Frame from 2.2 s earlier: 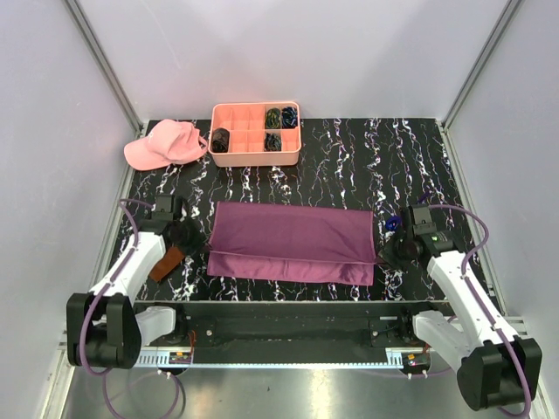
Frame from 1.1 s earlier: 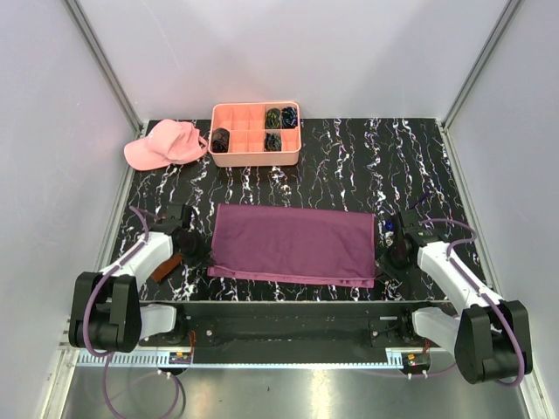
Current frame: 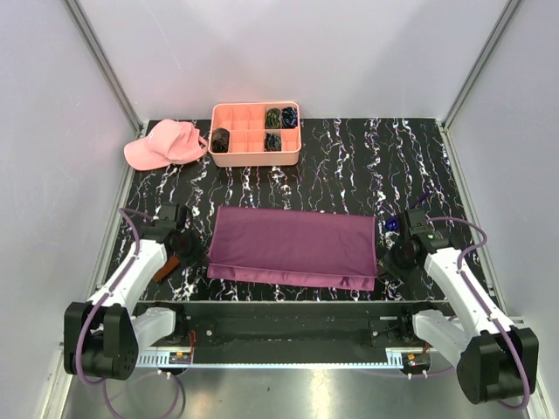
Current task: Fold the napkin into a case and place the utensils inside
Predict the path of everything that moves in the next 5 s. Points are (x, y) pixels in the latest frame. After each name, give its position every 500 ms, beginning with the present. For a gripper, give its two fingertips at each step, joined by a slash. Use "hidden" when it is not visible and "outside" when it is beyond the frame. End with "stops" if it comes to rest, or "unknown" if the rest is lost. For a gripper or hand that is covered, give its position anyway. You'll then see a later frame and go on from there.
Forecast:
purple napkin: (293, 248) (292, 247) (293, 237) stops
robot's left gripper: (209, 261)/(209, 261) (209, 267)/(209, 267) (215, 258)/(215, 258) (213, 256)/(213, 256) (213, 263)/(213, 263) (206, 249)/(218, 239) (225, 255)/(227, 253) (237, 220)/(242, 216) (240, 215)/(244, 212) (227, 202)/(230, 200) (215, 210)/(218, 208)
robot's right gripper: (379, 275)/(379, 275) (372, 280)/(372, 280) (368, 261)/(368, 261) (374, 252)/(374, 252) (376, 260)/(376, 260) (367, 247)/(386, 259) (361, 247)/(374, 255) (358, 244)/(378, 258) (347, 197)/(365, 205) (351, 201)/(356, 202) (354, 203)/(358, 205)

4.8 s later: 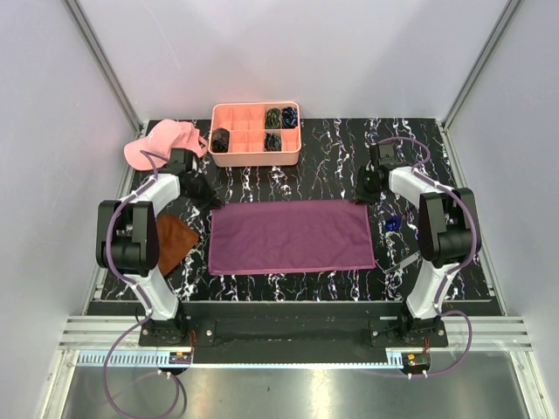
purple napkin: (291, 237) (290, 236) (290, 235) (290, 235) (290, 235) (290, 235) (290, 235) (288, 235) (286, 234) (291, 235) (307, 232)
robot's left gripper: (221, 206)/(223, 204) (212, 209)/(214, 207) (206, 192)/(209, 190) (213, 204)/(215, 203) (212, 205)/(217, 201) (249, 219)/(258, 217) (256, 234)/(265, 233) stops
robot's right gripper: (352, 201)/(356, 203) (353, 200)/(359, 202) (354, 195)/(365, 198) (356, 198)/(363, 199) (355, 200)/(369, 203) (360, 217)/(380, 221) (357, 229)/(372, 230) (356, 230)/(371, 231) (356, 229)/(361, 229) (365, 226)/(365, 226) (377, 219)/(377, 219)

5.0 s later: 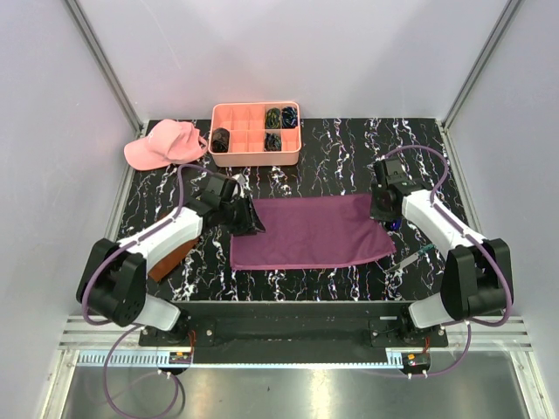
purple napkin: (308, 232) (295, 232) (289, 232) (282, 233) (275, 233) stops
robot's left gripper: (258, 232)/(264, 230) (241, 245)/(247, 242) (240, 254)/(244, 252) (240, 254)/(244, 252) (240, 255)/(244, 253) (240, 255)/(244, 253) (240, 256)/(244, 254) (240, 257)/(244, 255) (238, 255)/(244, 252) (241, 253)/(246, 250) (240, 259)/(244, 257)
robot's right gripper: (377, 219)/(377, 219) (338, 208)/(338, 208) (285, 220)/(285, 220) (265, 221)/(265, 221) (259, 220)/(259, 220) (255, 221)/(255, 221) (252, 223)/(252, 223) (242, 224)/(251, 225) (256, 215)/(278, 217) (272, 229)/(288, 228) (271, 230)/(281, 230)

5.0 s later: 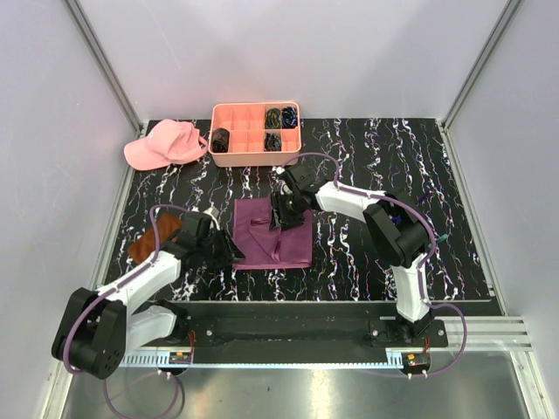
purple napkin: (273, 233) (272, 233) (272, 234) (272, 234) (272, 233) (272, 233) (272, 233) (273, 232) (274, 231) (272, 239) (268, 256)
robot's left gripper: (240, 259)/(244, 257) (240, 263)/(244, 261) (238, 264)/(242, 262) (226, 260)/(237, 254) (242, 245)/(248, 242) (243, 260)/(246, 259) (242, 257)/(248, 254) (244, 250)/(251, 247) (251, 254)/(253, 253) (283, 277)/(287, 276) (277, 250)/(286, 248)
robot's right gripper: (271, 230)/(281, 230) (273, 232)/(273, 232) (255, 244)/(255, 244) (239, 250)/(252, 251) (267, 215)/(283, 219) (269, 217)/(281, 220) (254, 205)/(256, 206) (250, 213)/(266, 217) (287, 259)/(290, 259) (308, 225)/(313, 224) (301, 221)/(315, 221)

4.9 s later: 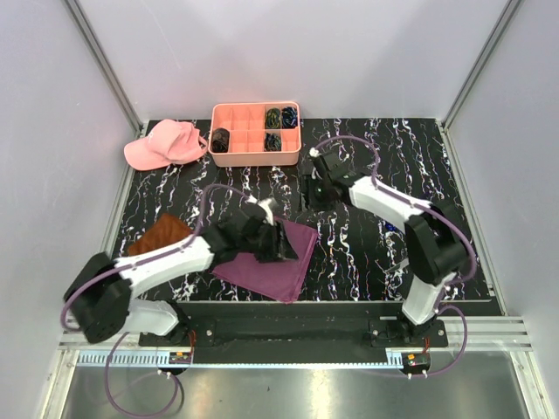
purple napkin: (267, 257) (271, 254) (276, 246) stops
robot's left gripper: (286, 259)/(297, 257) (268, 266)/(272, 264) (277, 249)/(287, 245) (243, 264)/(257, 258) (238, 269)/(250, 263) (239, 271)/(249, 266) (238, 269)/(248, 264) (230, 273)/(245, 265) (228, 274)/(244, 266) (232, 276)/(242, 270) (241, 270)/(241, 270)
robot's right gripper: (299, 211)/(314, 210) (297, 245)/(303, 244) (300, 214)/(309, 213) (311, 248)/(335, 255) (311, 279)/(322, 285) (311, 276)/(318, 283) (309, 277)/(315, 283) (311, 276)/(314, 280) stops

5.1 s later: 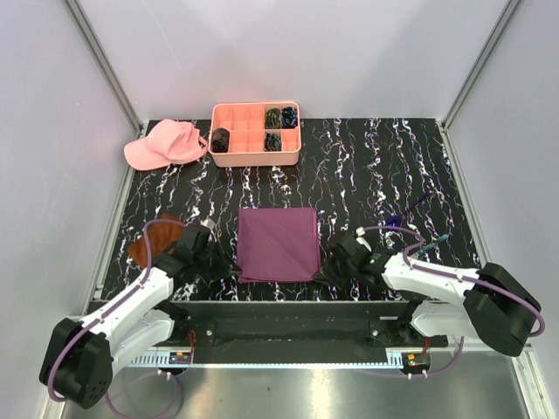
robot's left gripper: (241, 270)/(241, 270) (243, 265)/(243, 265) (243, 278)/(243, 278) (237, 278)/(245, 272) (250, 270)/(251, 269) (239, 281)/(240, 280) (239, 278)/(249, 273) (244, 283)/(250, 280) (244, 287)/(247, 285) stops
robot's right gripper: (315, 277)/(315, 277) (315, 262)/(315, 262) (320, 269)/(320, 269) (324, 272)/(324, 272) (322, 268)/(330, 271) (317, 268)/(322, 269) (321, 271)/(328, 273) (323, 272)/(328, 274) (324, 273)/(326, 273) (324, 271)/(325, 271) (314, 262)/(314, 262)

